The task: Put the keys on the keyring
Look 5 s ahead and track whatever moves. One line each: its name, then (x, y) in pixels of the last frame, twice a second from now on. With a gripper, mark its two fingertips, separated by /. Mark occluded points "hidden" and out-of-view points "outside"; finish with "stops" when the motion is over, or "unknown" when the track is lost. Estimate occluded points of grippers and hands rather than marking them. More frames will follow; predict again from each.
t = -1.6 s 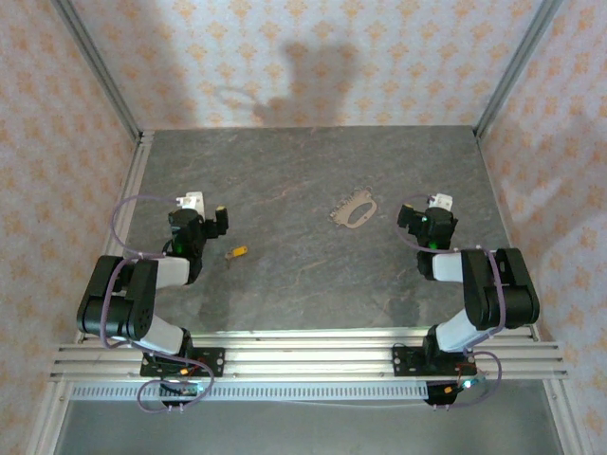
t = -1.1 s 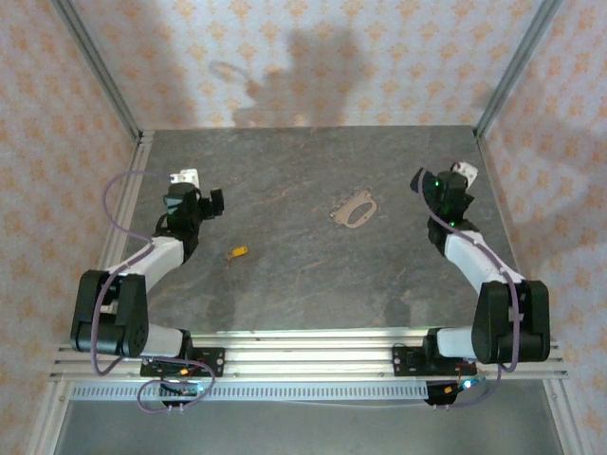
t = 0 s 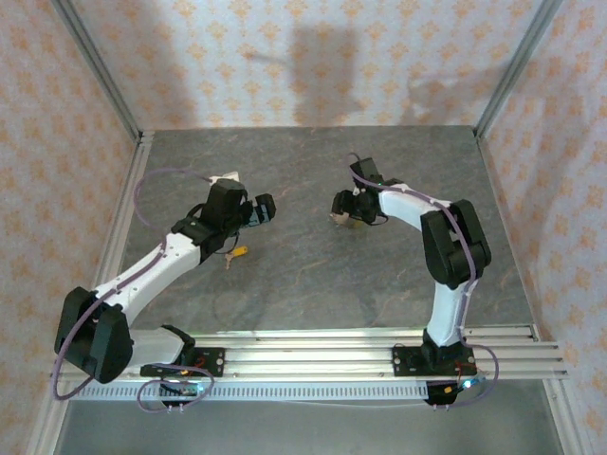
metal keyring holder plate: (355, 209) hidden (316, 240) (315, 241) (316, 241) (315, 240) (313, 236) (310, 232) (307, 229) stops
robot's left gripper: (237, 210)/(268, 202) (241, 209)/(272, 202) (246, 201)/(277, 194) (260, 206)/(291, 201) (289, 238)/(320, 237) (313, 236)/(342, 231) (314, 234)/(341, 226) (304, 218)/(330, 208) (315, 208)/(341, 200) (289, 213)/(317, 204) (285, 213)/(313, 204)
robot's right gripper: (338, 209)/(356, 214) (331, 219)/(349, 223) (284, 237)/(303, 239) (323, 212)/(343, 217) (350, 241)/(372, 247) (365, 229)/(389, 239) (362, 224)/(385, 234) (345, 232)/(364, 240) (331, 227)/(348, 233) (328, 226)/(345, 231) (324, 225)/(340, 229)

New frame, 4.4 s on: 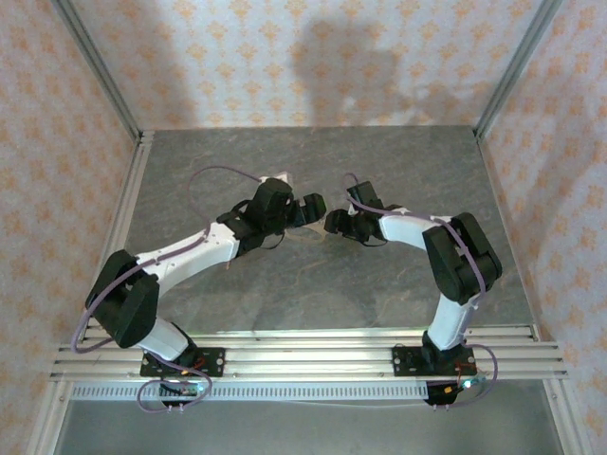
robot's left gripper: (293, 212)/(321, 203) (285, 213)/(313, 204) (285, 214)/(313, 205) (285, 214)/(313, 205) (276, 216)/(305, 207) (274, 218)/(303, 209) (268, 214)/(296, 204) (264, 212)/(292, 202) stops
robot's right gripper: (328, 226)/(345, 231) (325, 225)/(341, 229) (316, 227)/(331, 231) (318, 223)/(333, 225) (330, 225)/(342, 226) (332, 224)/(343, 224) (328, 227)/(340, 227) (320, 231)/(332, 230) stops

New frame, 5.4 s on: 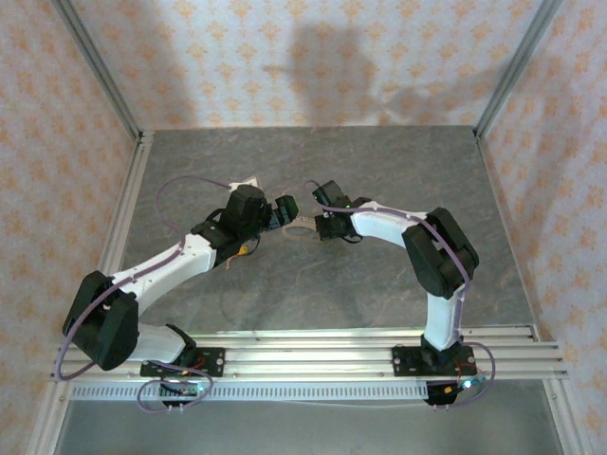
metal keyring holder plate: (305, 228) (307, 228) (308, 228) (306, 221) (298, 210) (302, 202) (306, 210) (306, 211) (308, 213) (312, 221) (315, 228)
robot's left gripper: (263, 215)/(291, 204) (263, 215)/(291, 204) (263, 215)/(291, 204) (246, 203)/(273, 190) (248, 187)/(273, 175) (262, 183)/(280, 176) (293, 183)/(306, 182) (300, 181)/(310, 181) (314, 184)/(320, 185) (315, 187)/(318, 188) (315, 191)/(318, 191)
robot's right gripper: (326, 228)/(330, 228) (327, 230)/(333, 229) (331, 230)/(331, 230) (324, 201)/(324, 201) (316, 192)/(316, 192) stops

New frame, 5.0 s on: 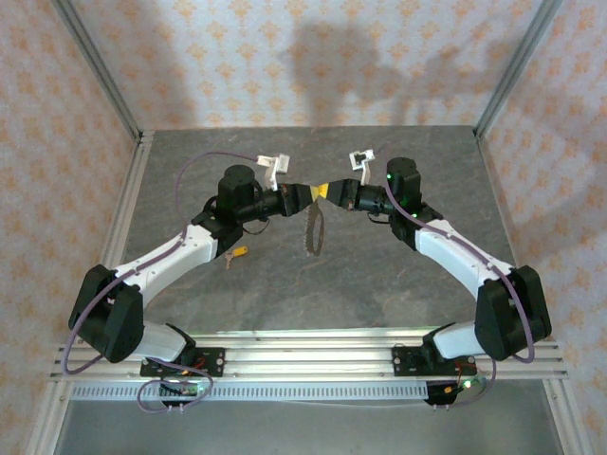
metal keyring holder plate: (315, 228) (324, 229) (327, 227) (329, 224) (328, 219) (328, 214) (327, 211) (328, 211) (328, 211) (329, 209) (330, 206)
robot's left gripper: (315, 191)/(318, 191) (318, 193)/(318, 193) (322, 200)/(322, 200) (317, 191)/(317, 191) (320, 185)/(320, 185) (320, 184)/(320, 184) (321, 182)/(321, 182) (321, 182)/(321, 182) (322, 180)/(322, 180) (323, 182)/(323, 182) (289, 168)/(305, 164)
robot's right gripper: (320, 189)/(320, 189) (321, 189)/(321, 189) (329, 176)/(335, 179) (347, 180)/(351, 184) (331, 182)/(333, 185) (327, 182)/(328, 184) (328, 186)/(329, 188) (328, 186)/(328, 187) (327, 183)/(328, 184) (327, 184)/(327, 184) (332, 181)/(332, 181)

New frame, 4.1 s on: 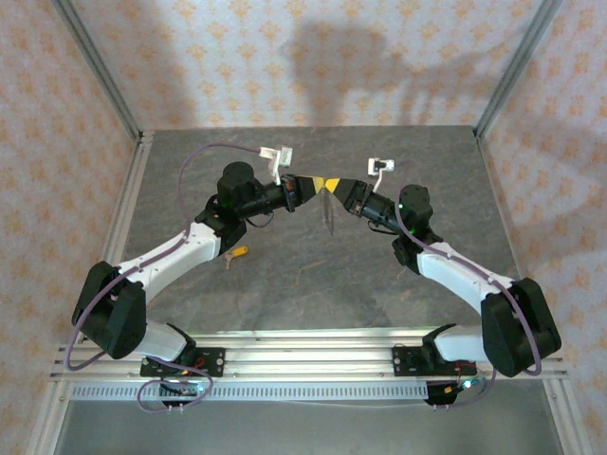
robot's left gripper: (322, 181)/(322, 181) (322, 182)/(322, 182) (287, 167)/(302, 162) (307, 177)/(312, 176) (317, 179)/(322, 178) (320, 179)/(324, 178) (320, 179)/(325, 178) (314, 173)/(318, 173) (319, 176)/(324, 176) stops
robot's right gripper: (327, 183)/(328, 184) (327, 183)/(327, 183) (333, 180)/(333, 180) (338, 176)/(338, 176) (333, 177)/(333, 177) stops

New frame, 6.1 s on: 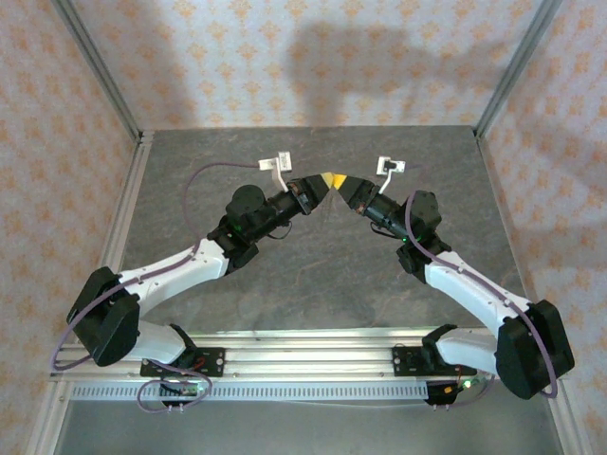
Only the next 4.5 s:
metal keyring holder plate: (328, 205) (335, 209) (341, 205) (341, 211) (344, 212) (343, 208) (339, 205) stops
robot's left gripper: (328, 176)/(331, 175) (332, 177)/(332, 177) (339, 172)/(339, 172) (345, 184)/(345, 184) (347, 179)/(347, 179) (347, 178)/(347, 178) (319, 165)/(330, 164) (324, 167)/(330, 166) (333, 169)/(337, 168) (337, 171)/(341, 171)
robot's right gripper: (333, 178)/(333, 178) (350, 173)/(352, 176) (358, 179)/(361, 181) (356, 181)/(357, 182) (352, 180)/(353, 181) (352, 180)/(352, 180) (352, 174)/(352, 174) (351, 170)/(351, 170) stops

